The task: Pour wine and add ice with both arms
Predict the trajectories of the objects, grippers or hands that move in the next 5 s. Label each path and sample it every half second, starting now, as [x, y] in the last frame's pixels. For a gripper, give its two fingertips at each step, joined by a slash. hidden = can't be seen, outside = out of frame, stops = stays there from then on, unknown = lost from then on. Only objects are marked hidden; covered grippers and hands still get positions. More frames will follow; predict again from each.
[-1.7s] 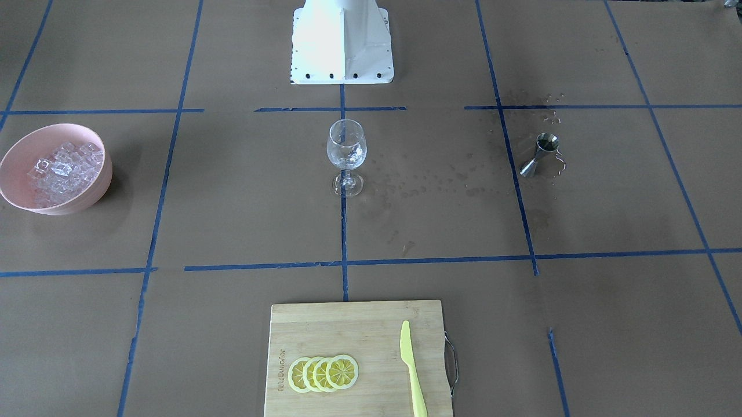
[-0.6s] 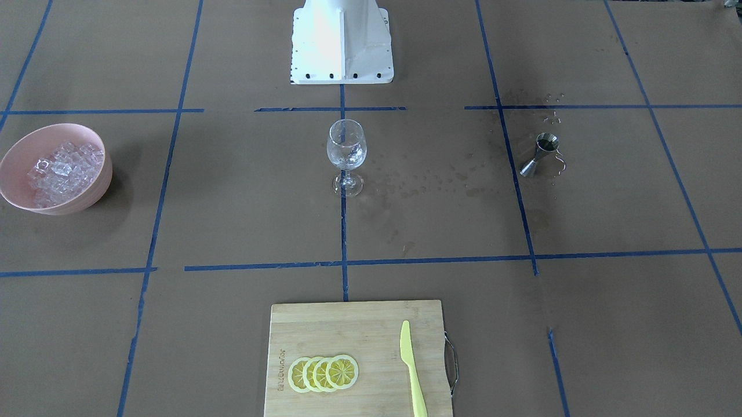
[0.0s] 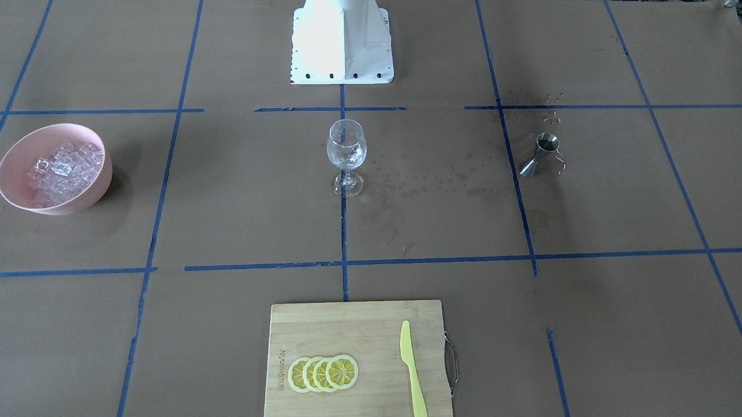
robot's left gripper: outside outside [740, 153]/[684, 134] [641, 159]/[594, 145] [599, 148]/[554, 140] [581, 147]/[539, 142] [574, 148]/[533, 144] [568, 152]/[528, 149] [563, 159]/[525, 157] [554, 164]/[523, 162] [544, 166]/[528, 164]

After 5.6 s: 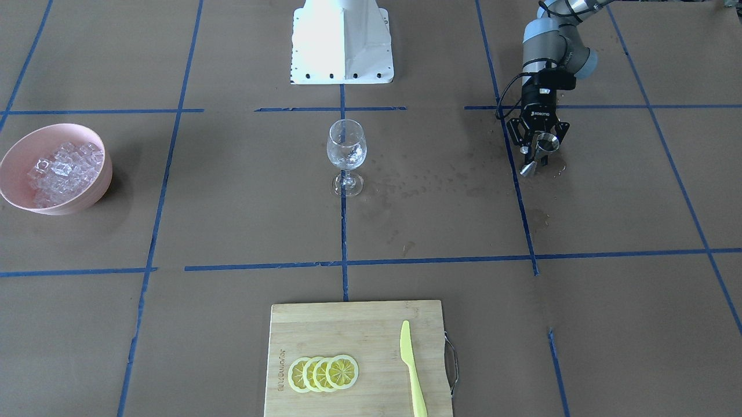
steel jigger: [540, 154] [542, 150] [543, 146] [541, 141] [508, 140] [460, 142] [417, 143] [404, 140] [391, 137] [382, 135] [381, 134]
robot's left gripper: [544, 165]/[529, 164] [541, 164]/[532, 164] [546, 157]/[537, 156] [551, 153]/[541, 152] [514, 155]/[503, 154] [459, 160]/[448, 159] [423, 159]/[413, 159] [402, 155]/[392, 156] [389, 151]/[381, 152] stops

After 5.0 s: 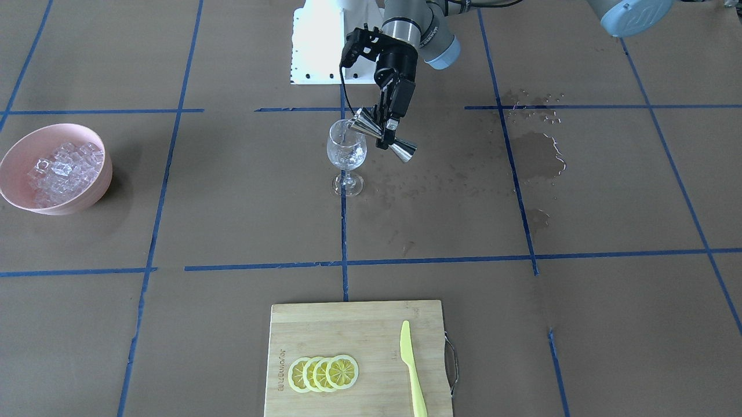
steel jigger: [381, 134] [384, 133] [380, 129] [376, 124] [375, 114] [380, 96] [419, 95] [465, 100] [492, 97] [506, 87] [520, 78]
robot's left gripper: [388, 145]/[383, 149] [390, 142]/[386, 147] [385, 139]/[384, 144] [380, 134]/[379, 140] [379, 125]/[377, 131] [387, 103]/[381, 109] [429, 108]/[421, 112] [476, 113]/[467, 117] [528, 109]/[519, 112] [559, 103]/[549, 105] [533, 88]/[524, 85]

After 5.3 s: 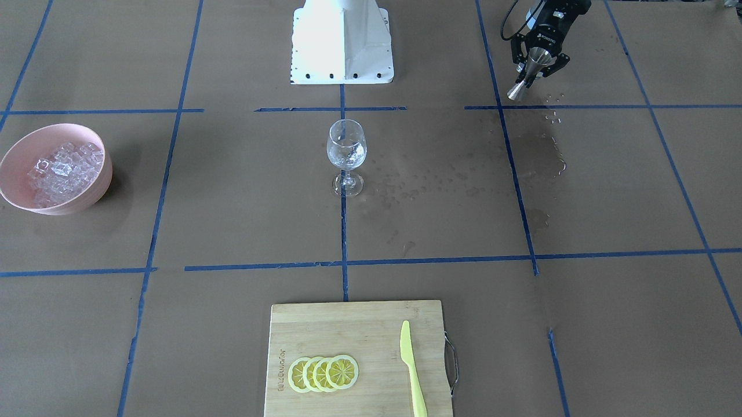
steel jigger: [529, 72] [525, 74] [520, 76] [513, 75] [490, 61] [452, 13] [487, 30] [524, 47] [562, 68] [607, 105] [638, 124]
robot's left gripper: [527, 85]/[519, 82] [533, 87]/[525, 84] [527, 92]/[517, 89] [522, 91]/[512, 92] [492, 74]/[483, 74] [451, 24]/[443, 21] [463, 32]/[454, 30] [499, 55]/[489, 56] [588, 76]/[574, 81] [647, 91]/[630, 98] [627, 186]/[611, 183]

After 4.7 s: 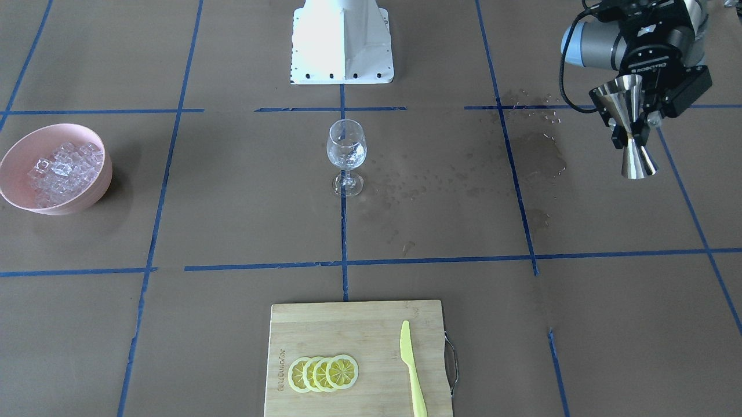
steel jigger: [628, 123] [646, 126] [664, 129] [650, 138] [601, 154] [581, 160] [567, 163] [553, 164] [544, 163] stops
robot's left gripper: [639, 138]/[621, 141] [616, 206]/[603, 201] [647, 161]/[636, 156] [645, 157]/[634, 152] [594, 168]/[586, 164] [574, 175]/[566, 172] [563, 177]/[554, 174] [545, 178]/[536, 175] [538, 176]/[530, 172] [545, 176]/[523, 167] [558, 166]/[520, 151]

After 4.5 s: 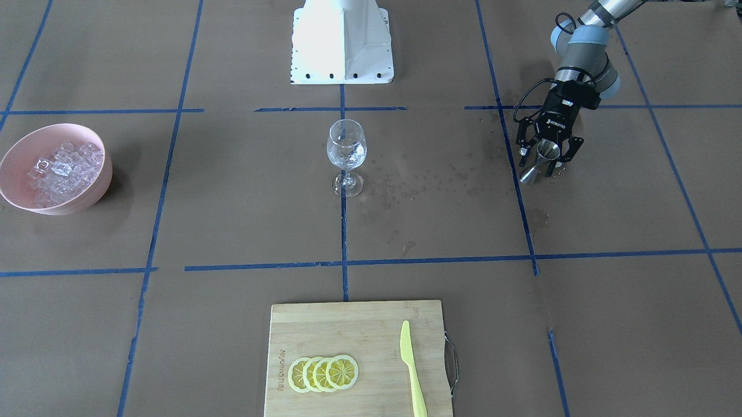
robot's left gripper: [544, 176]/[524, 168] [557, 167]/[519, 152] [570, 157]/[528, 142] [594, 173]/[548, 158] [695, 211]/[641, 194] outside outside outside stops
robot's right gripper: outside outside outside outside outside outside outside outside outside [65, 157]/[19, 162] [73, 170]/[35, 172]

